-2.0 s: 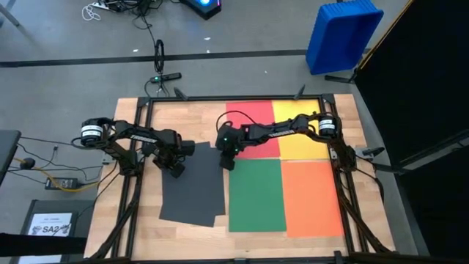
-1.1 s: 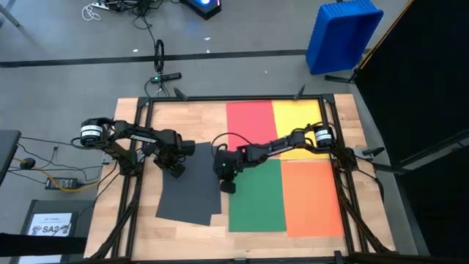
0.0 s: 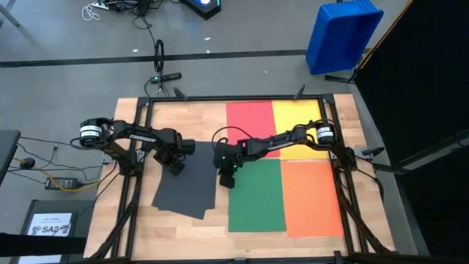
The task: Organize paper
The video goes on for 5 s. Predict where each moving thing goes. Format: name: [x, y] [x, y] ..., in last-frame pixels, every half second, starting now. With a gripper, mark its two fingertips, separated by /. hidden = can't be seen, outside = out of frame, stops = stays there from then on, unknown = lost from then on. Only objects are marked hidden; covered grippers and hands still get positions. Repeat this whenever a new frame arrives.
robot's left gripper: [162, 164]/[162, 164] [158, 164]/[158, 164] [159, 167]/[159, 167] [160, 168]/[160, 168] [160, 168]/[160, 168] [158, 165]/[158, 165] [186, 182]/[186, 182] [195, 217]/[195, 217] [198, 212]/[198, 212] [192, 158]/[192, 158] [199, 137]/[199, 137]
robot's right gripper: [219, 174]/[219, 174] [222, 170]/[222, 170] [223, 153]/[223, 153] [222, 163]/[222, 163] [220, 156]/[220, 156] [221, 155]/[221, 155] [217, 143]/[217, 142] [213, 131]/[213, 131] [217, 149]/[217, 149] [205, 185]/[205, 185] [202, 214]/[202, 214]

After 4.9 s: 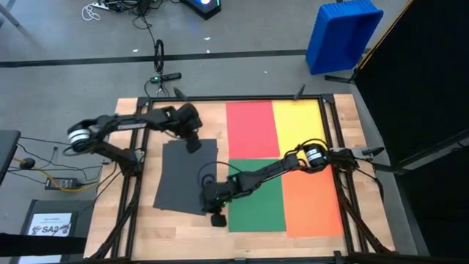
stack of black paper sheets: [188, 175] [188, 175] [188, 175] [188, 175] [191, 174] [193, 173] [194, 173] [194, 173] stops
robot's left gripper: [198, 137]/[198, 137] [200, 142]/[200, 142] [201, 137]/[201, 137] [199, 136]/[199, 136] [198, 138]/[198, 138] [197, 139]/[197, 139] [197, 138]/[197, 138] [197, 139]/[197, 139] [196, 141]/[196, 141] [194, 136]/[194, 136] [189, 129]/[189, 129]
robot's right gripper: [202, 211]/[202, 211] [211, 211]/[211, 211] [207, 214]/[207, 214] [200, 208]/[200, 208] [208, 209]/[208, 209] [212, 205]/[212, 205] [213, 214]/[213, 214] [218, 206]/[218, 206] [220, 200]/[220, 200] [222, 203]/[222, 203] [218, 196]/[218, 196]

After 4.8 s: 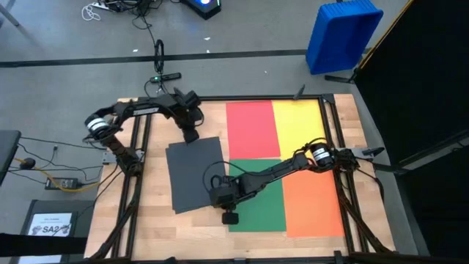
robot's left gripper: [192, 132]/[192, 132] [176, 139]/[176, 139] [166, 153]/[166, 153] [164, 159]/[164, 159] [165, 159]/[165, 159] [166, 159]/[166, 159] [167, 159]/[167, 159] [177, 154]/[177, 154] [173, 154]/[173, 154] [183, 164]/[183, 164] [188, 139]/[188, 139]
robot's right gripper: [222, 204]/[222, 204] [218, 170]/[218, 170] [224, 143]/[224, 143] [222, 145]/[222, 145] [222, 151]/[222, 151] [223, 152]/[223, 152] [223, 152]/[223, 152] [221, 152]/[221, 152] [222, 151]/[222, 151] [218, 155]/[218, 155] [208, 208]/[208, 208]

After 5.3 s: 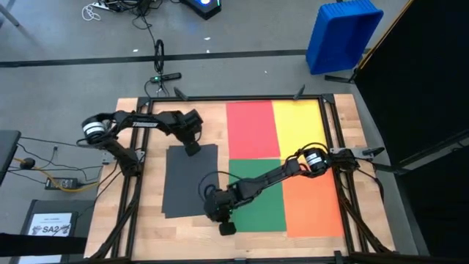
robot's left gripper: [192, 141]/[192, 141] [192, 142]/[192, 142] [191, 139]/[191, 139] [180, 143]/[180, 143] [176, 188]/[176, 188] [183, 215]/[183, 215] [179, 220]/[179, 220] [176, 224]/[176, 224] [174, 226]/[174, 226] [173, 218]/[173, 218] [173, 215]/[173, 215]
robot's right gripper: [212, 220]/[212, 220] [215, 208]/[215, 208] [213, 215]/[213, 215] [209, 185]/[209, 185] [205, 137]/[205, 137] [198, 140]/[198, 140] [185, 126]/[185, 126] [200, 140]/[200, 140] [208, 140]/[208, 140] [210, 143]/[210, 143] [211, 143]/[211, 143]

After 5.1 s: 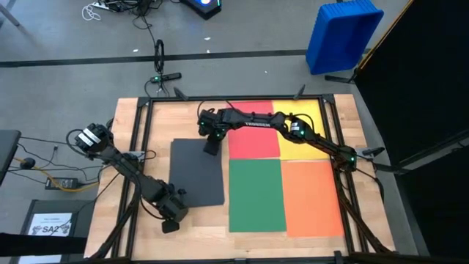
robot's left gripper: [173, 216]/[173, 216] [172, 196]/[172, 196] [168, 149]/[168, 149] [186, 132]/[186, 132] [189, 129]/[189, 129] [185, 132]/[185, 132] [181, 136]/[181, 136] [175, 139]/[175, 139] [174, 132]/[174, 132] [166, 144]/[166, 144] [165, 147]/[165, 147]
robot's right gripper: [211, 142]/[211, 142] [207, 144]/[207, 144] [193, 178]/[193, 178] [192, 208]/[192, 208] [195, 207]/[195, 207] [198, 203]/[198, 203] [199, 200]/[199, 200] [199, 201]/[199, 201] [199, 205]/[199, 205] [204, 165]/[204, 165] [216, 144]/[216, 144]

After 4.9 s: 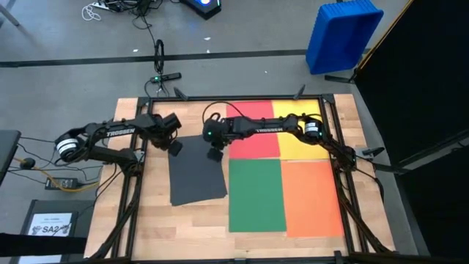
robot's right gripper: [213, 144]/[213, 144] [222, 144]/[222, 144] [224, 144]/[224, 144] [220, 141]/[220, 141] [220, 142]/[220, 142] [220, 141]/[220, 141] [226, 142]/[226, 142] [226, 144]/[226, 144] [222, 141]/[222, 141] [221, 140]/[221, 140] [226, 142]/[226, 142]

